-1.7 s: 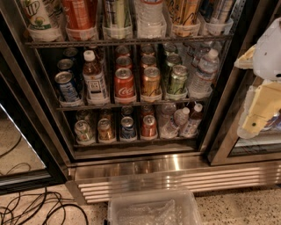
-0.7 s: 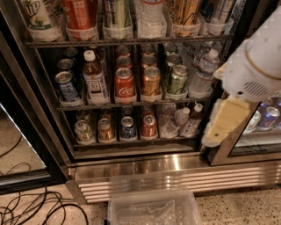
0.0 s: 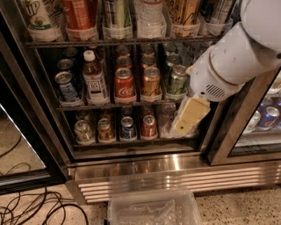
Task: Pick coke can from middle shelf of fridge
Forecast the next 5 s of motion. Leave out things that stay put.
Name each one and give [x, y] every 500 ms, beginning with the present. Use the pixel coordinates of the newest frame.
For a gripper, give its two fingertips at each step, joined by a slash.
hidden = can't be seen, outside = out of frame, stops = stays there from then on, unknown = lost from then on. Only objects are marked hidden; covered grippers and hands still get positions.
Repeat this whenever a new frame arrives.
robot gripper: [173, 135]/[187, 71] [167, 133]/[185, 70] [146, 129]/[172, 72] [117, 123]/[153, 77] [107, 122]/[147, 79] [97, 130]/[139, 94] [87, 136]/[135, 102] [84, 140]/[137, 109] [90, 142]/[144, 118] [91, 136]/[145, 116] [93, 130]/[147, 112]

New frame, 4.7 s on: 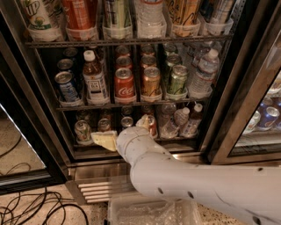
robot gripper: [92, 134]/[146, 115] [94, 128]/[148, 111] [96, 121]/[150, 107] [99, 114]/[150, 103] [102, 106]/[148, 98] [101, 102]/[140, 93] [102, 99]/[130, 91] [108, 93]/[134, 88] [116, 87]/[140, 83] [114, 85]/[138, 81] [112, 83]/[136, 79]

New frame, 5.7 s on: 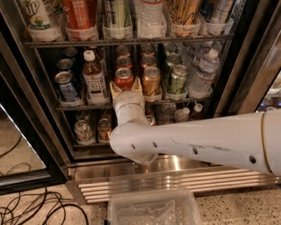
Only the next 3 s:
red coke can: [125, 84] [125, 84] [124, 83] [123, 80] [121, 81] [123, 85] [126, 95]
red coke can: [124, 72] [124, 72] [124, 72] [124, 73] hidden hidden [124, 84]
red coke can: [123, 60] [123, 60] [123, 60] [123, 61] [124, 65] [124, 70] [124, 71]
robot gripper: [112, 81]/[137, 77] [112, 81]/[137, 78] [111, 80]/[136, 76] [108, 77]/[134, 73] [107, 78]/[133, 72] [109, 82]/[134, 76] [114, 90]/[139, 86]

